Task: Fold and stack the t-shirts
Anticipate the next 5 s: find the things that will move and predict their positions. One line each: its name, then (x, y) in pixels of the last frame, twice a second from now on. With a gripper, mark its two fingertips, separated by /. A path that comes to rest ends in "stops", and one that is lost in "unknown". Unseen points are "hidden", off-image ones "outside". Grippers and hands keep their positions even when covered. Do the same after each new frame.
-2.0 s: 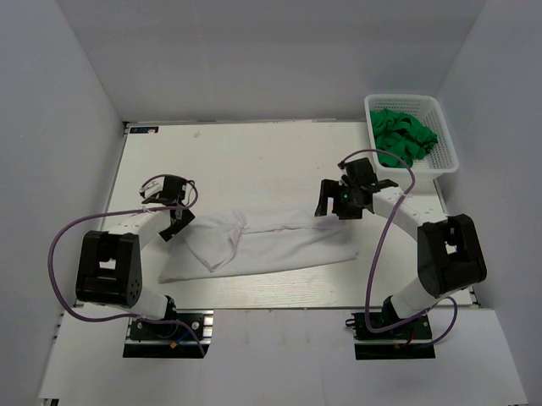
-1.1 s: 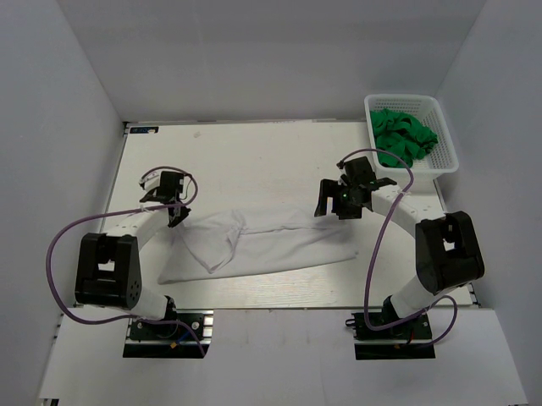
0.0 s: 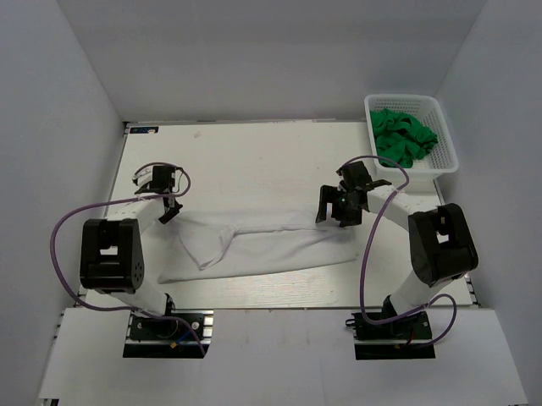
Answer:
robot's left gripper: (168, 216)/(168, 216) (152, 206)/(171, 187) (184, 217)/(202, 197) (190, 227)/(207, 207) (190, 227)/(206, 207) (189, 227)/(206, 207) (188, 227)/(205, 208) (186, 228)/(203, 209) (181, 206)/(200, 187) (200, 243)/(216, 230) (210, 237)/(210, 237)
robot's right gripper: (317, 221)/(340, 224) (301, 198)/(324, 194) (226, 223)/(247, 209) (219, 228)/(241, 215) (231, 236)/(251, 222) (254, 238)/(276, 224) (221, 227)/(241, 212) (241, 240)/(261, 225) (233, 212)/(255, 200) (293, 211)/(317, 211) (301, 215)/(324, 217)

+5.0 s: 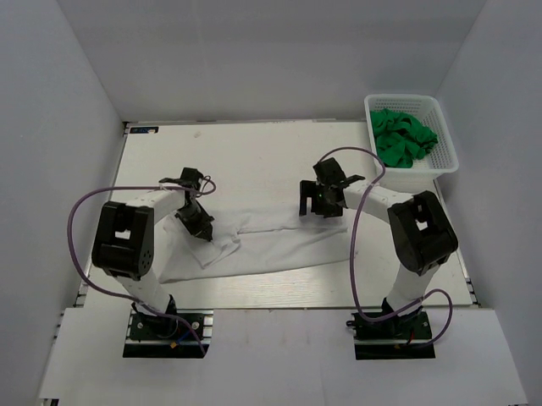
white t-shirt: (257, 242) (265, 210) (257, 187) (257, 184) (257, 184) (257, 184) (257, 184) (258, 180) (259, 166) (259, 160) (259, 158)
robot's left gripper: (210, 239)/(210, 239) (227, 173)/(228, 172) (261, 139)/(267, 134) (256, 135)/(272, 123) (209, 161)/(232, 149) (215, 250)/(237, 239) (230, 247)/(234, 245) (232, 239)/(232, 239) (237, 192)/(237, 192) (238, 168)/(238, 168) (236, 165)/(236, 165)
robot's right gripper: (301, 215)/(324, 216) (293, 236)/(315, 232) (255, 258)/(269, 247) (253, 247)/(269, 236) (269, 231)/(291, 229) (271, 242)/(293, 242) (274, 248)/(288, 250) (284, 244)/(284, 244) (277, 177)/(277, 177) (280, 165)/(280, 165) (286, 161)/(286, 161)

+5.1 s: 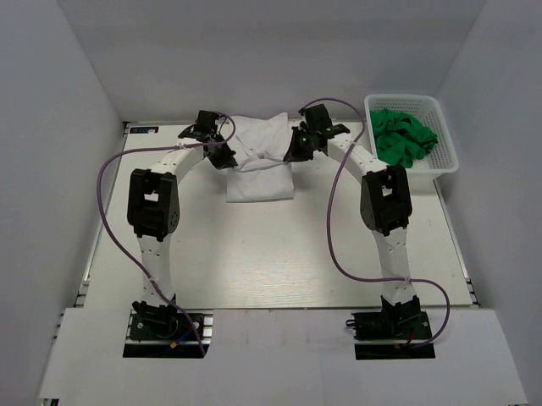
white t-shirt: (259, 158) (259, 158) (259, 158) (259, 158) (261, 167) (268, 193) stops
robot's left gripper: (235, 164)/(235, 164) (228, 159)/(241, 147) (215, 163)/(233, 148) (228, 177)/(245, 164) (234, 196)/(252, 183) (215, 214)/(237, 201) (210, 236)/(236, 228) (209, 244)/(235, 236) stops
robot's right gripper: (285, 160)/(285, 160) (275, 151)/(291, 157) (278, 153)/(298, 155) (264, 182)/(283, 182) (267, 197)/(285, 196) (275, 226)/(294, 215) (272, 201)/(286, 179) (267, 212)/(276, 189) (263, 209)/(274, 187) (265, 190)/(280, 171) (264, 177)/(280, 160)

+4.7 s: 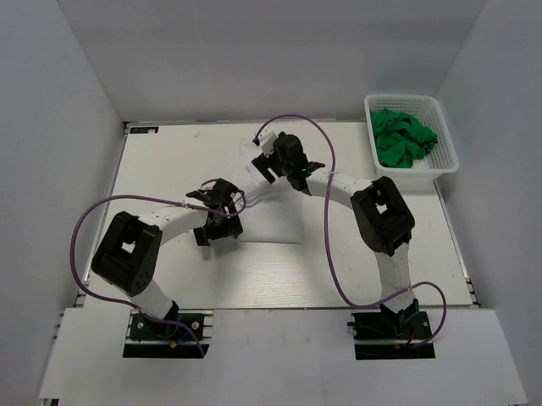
robot's left gripper: (209, 243)/(234, 235) (209, 243)/(234, 236) (210, 244)/(235, 236) (210, 244)/(236, 237) (212, 236)/(237, 228) (214, 234)/(236, 224) (224, 235)/(235, 230) (232, 233)/(233, 233) (232, 235)/(232, 235) (236, 215)/(236, 215) (240, 193)/(240, 193)
robot's right gripper: (266, 169)/(283, 152) (256, 193)/(268, 173) (251, 208)/(260, 187) (246, 177)/(263, 161) (272, 165)/(296, 158) (284, 222)/(305, 222) (281, 234)/(300, 238) (290, 237)/(297, 239) (296, 238)/(296, 238) (300, 219)/(300, 219) (309, 199)/(309, 199)

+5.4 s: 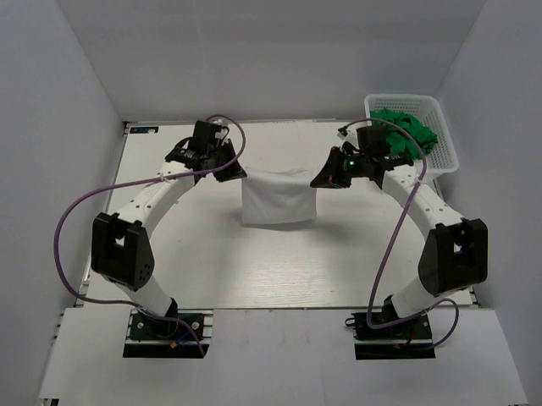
white t-shirt: (279, 197) (280, 186) (281, 177) (284, 169) (285, 163) (284, 163) (284, 162) (284, 162) (284, 162) (248, 162) (205, 160)
robot's left gripper: (245, 174)/(245, 174) (248, 159)/(248, 159) (253, 149)/(253, 149) (257, 143)/(257, 143) (243, 133)/(263, 123) (223, 160)/(246, 151) (218, 187)/(241, 178) (235, 153)/(257, 147) (251, 161)/(258, 160) (245, 163)/(245, 163) (173, 148)/(173, 148)
robot's right gripper: (311, 184)/(311, 184) (313, 165)/(313, 165) (313, 153)/(313, 153) (316, 148)/(316, 148) (307, 130)/(320, 134) (279, 144)/(288, 148) (277, 169)/(284, 178) (289, 147)/(297, 150) (314, 147)/(326, 149) (330, 155)/(344, 159) (334, 154)/(350, 158)

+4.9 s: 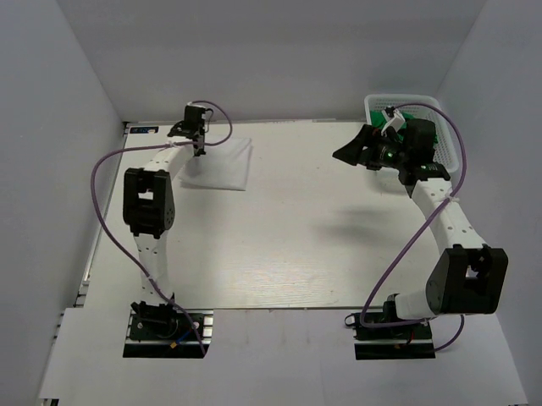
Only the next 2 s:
white t-shirt: (217, 163) (176, 153) (160, 151) stops
robot's left gripper: (191, 152)/(191, 152) (150, 136)/(150, 136) (124, 140)/(144, 138) (129, 140)/(154, 133) (231, 174)/(259, 172)
robot's right gripper: (334, 153)/(350, 157) (334, 157)/(350, 162) (334, 157)/(349, 163) (335, 157)/(351, 163) (340, 184)/(358, 189)

